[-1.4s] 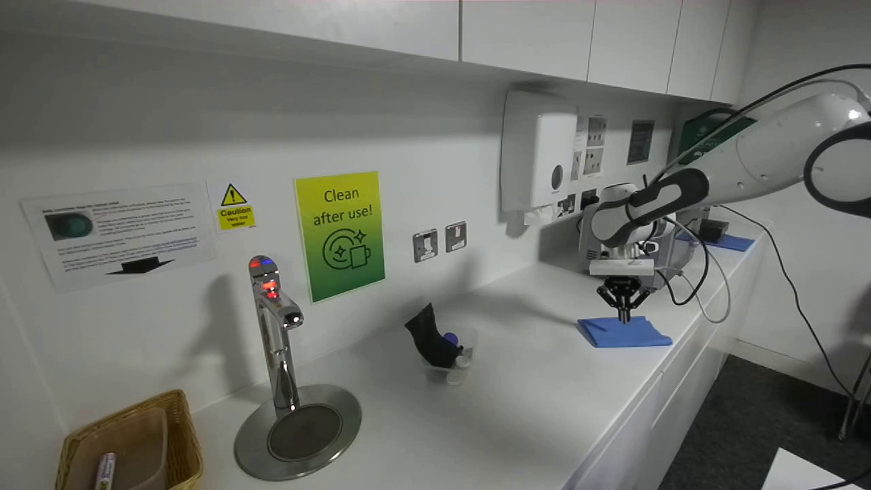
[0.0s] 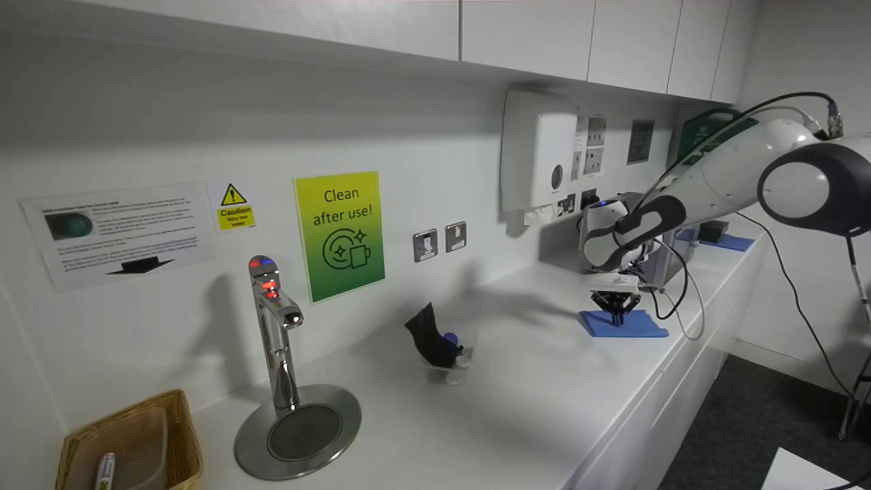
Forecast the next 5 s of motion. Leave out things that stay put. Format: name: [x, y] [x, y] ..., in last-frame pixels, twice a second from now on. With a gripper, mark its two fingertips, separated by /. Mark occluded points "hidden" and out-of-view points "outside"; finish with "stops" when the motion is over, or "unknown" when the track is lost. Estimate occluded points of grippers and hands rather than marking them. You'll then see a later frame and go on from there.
blue cloth: [622, 324] [619, 315] [610, 305] [609, 304] [608, 304] [608, 304] [599, 306] [585, 311] [569, 316] [549, 320] [525, 329]
gripper: [619, 324]/[618, 324] [615, 314]/[615, 314] [607, 303]/[607, 303] [588, 291]/[588, 291] [583, 292]/[583, 292] [595, 296]/[595, 296] [589, 300]/[588, 299] [568, 307]/[568, 307] [557, 310]/[557, 310] [533, 317]/[533, 317] [506, 327]/[506, 327]

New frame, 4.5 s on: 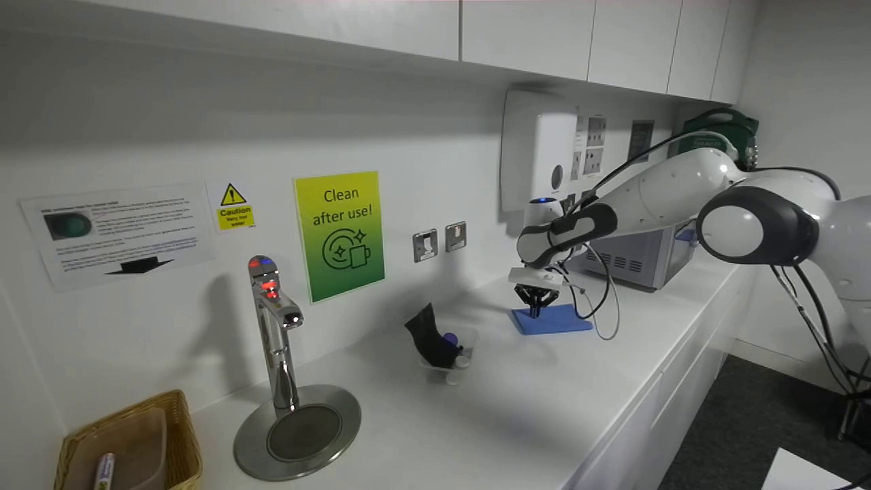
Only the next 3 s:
blue cloth: [551, 320] [525, 328] [524, 333] [548, 346] [574, 358] [592, 363] [592, 363]
gripper: [535, 316]/[535, 316] [508, 327]/[507, 327] [508, 332]/[507, 332] [531, 343]/[530, 343] [558, 360]/[558, 360] [575, 350]/[575, 350] [580, 290]/[579, 290]

